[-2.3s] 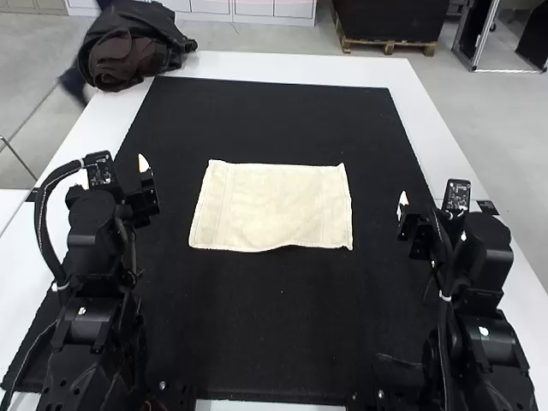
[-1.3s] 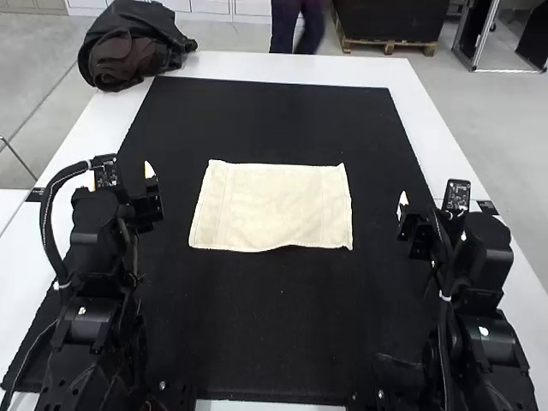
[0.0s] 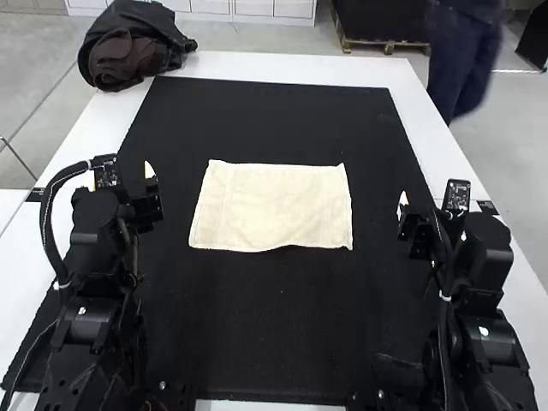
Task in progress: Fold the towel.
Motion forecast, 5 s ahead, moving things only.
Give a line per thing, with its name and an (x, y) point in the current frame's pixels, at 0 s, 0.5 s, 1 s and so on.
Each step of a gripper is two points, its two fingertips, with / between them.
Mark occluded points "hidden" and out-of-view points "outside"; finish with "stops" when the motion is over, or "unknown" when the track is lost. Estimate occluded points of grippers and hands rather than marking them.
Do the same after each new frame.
robot's left gripper: (100, 177)/(147, 166) (100, 177)/(147, 166) (102, 180)/(148, 167) (102, 181)/(148, 167) (94, 156)/(144, 147) (86, 89)/(141, 89) (131, 97)/(172, 92) (171, 158)/(206, 159) (181, 168)/(213, 171) (185, 163)/(215, 166) (185, 163)/(215, 165)
robot's right gripper: (406, 193)/(450, 193) (406, 193)/(450, 193) (406, 193)/(449, 193) (406, 193)/(449, 193) (411, 173)/(458, 169) (414, 135)/(463, 126) (392, 122)/(428, 126) (382, 152)/(415, 156) (360, 173)/(391, 174) (347, 180)/(375, 179) (340, 179)/(367, 178)

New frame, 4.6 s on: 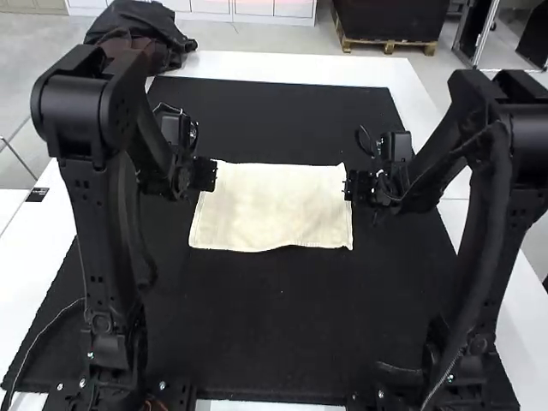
cream towel: (273, 205) (273, 205) (273, 205) (273, 205) (272, 205) (272, 204) (271, 203) (270, 204) (270, 210) (266, 216) (268, 224)
robot's left gripper: (183, 164)/(214, 167) (186, 163)/(215, 166) (188, 173)/(217, 176) (195, 179)/(215, 181) (211, 181)/(211, 181) (208, 175)/(208, 175) (206, 167)/(206, 167) (201, 162)/(201, 162) (196, 178)/(196, 178) (192, 181)/(192, 181) (190, 207)/(190, 207)
robot's right gripper: (345, 182)/(373, 181) (339, 178)/(366, 177) (333, 179)/(358, 177) (339, 180)/(355, 178) (345, 179)/(345, 179) (345, 162)/(345, 162) (350, 161)/(350, 161) (354, 164)/(354, 164) (356, 168)/(356, 168) (358, 195)/(358, 195) (357, 207)/(357, 207)

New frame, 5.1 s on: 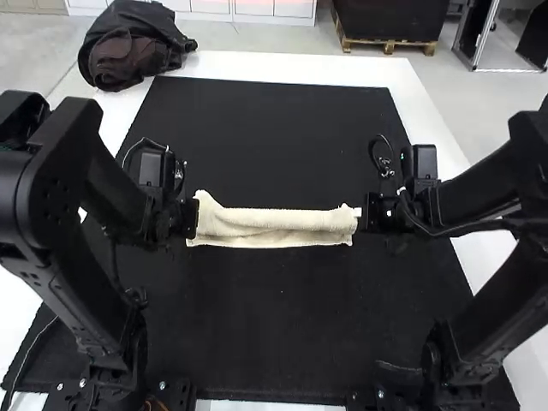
cream towel: (269, 226) (270, 229) (269, 228) (269, 228) (268, 228) (266, 229) (266, 228) (265, 226) (258, 224) (251, 222) (240, 223)
robot's left gripper: (189, 210)/(189, 210) (169, 202)/(204, 206) (161, 180)/(197, 183) (161, 180)/(197, 183) (159, 166)/(196, 169) (159, 168)/(196, 171) (158, 166)/(195, 169) (155, 164)/(193, 166) (139, 172)/(177, 171) (126, 172)/(165, 170) (126, 172)/(165, 170)
robot's right gripper: (357, 206)/(357, 206) (351, 217)/(367, 216) (350, 212)/(378, 208) (340, 202)/(367, 197) (333, 221)/(360, 215) (335, 224)/(353, 221) (340, 224)/(340, 224) (344, 199)/(344, 199) (328, 188)/(328, 188) (291, 185)/(291, 185) (257, 187)/(257, 187)

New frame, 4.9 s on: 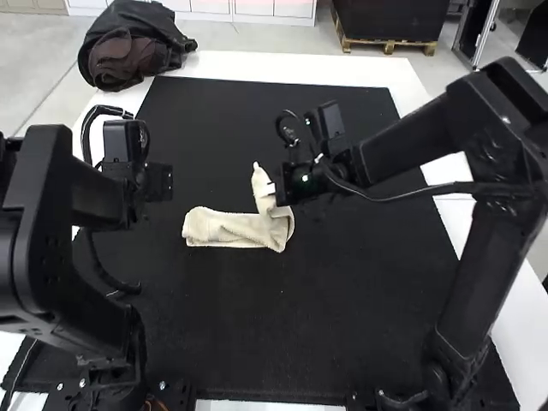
cream towel: (242, 223) (233, 223) (226, 222) (222, 224) stops
robot's left gripper: (126, 170)/(165, 168) (125, 176)/(164, 174) (113, 177)/(153, 173) (103, 175)/(145, 171) (103, 175)/(145, 171) (103, 173)/(144, 169) (103, 173)/(145, 170) (104, 173)/(145, 169) (104, 165)/(145, 162) (100, 120)/(143, 118) (115, 72)/(159, 72)
robot's right gripper: (263, 186)/(263, 186) (234, 188)/(234, 188) (209, 185)/(209, 185) (196, 184)/(204, 182) (194, 184)/(207, 180) (207, 195)/(207, 195) (214, 202)/(214, 202) (217, 224)/(217, 224) (222, 211)/(222, 211) (242, 114)/(242, 114) (296, 34)/(319, 38)

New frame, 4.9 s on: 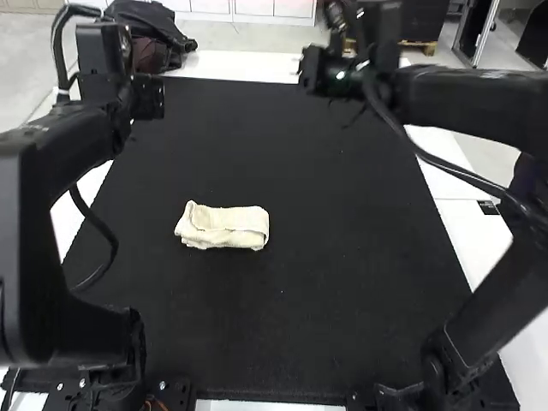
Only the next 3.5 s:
robot's left gripper: (114, 80)/(157, 79) (109, 41)/(159, 42) (78, 19)/(139, 19) (35, 27)/(107, 21) (72, 84)/(136, 85) (104, 143)/(155, 144) (114, 171)/(161, 170) (114, 171)/(161, 170)
robot's right gripper: (285, 55)/(300, 57) outside outside/(460, 1) (476, 20)/(508, 14) (454, 87)/(507, 95) (414, 154)/(461, 153) (398, 195)/(441, 190) (415, 187)/(458, 197)

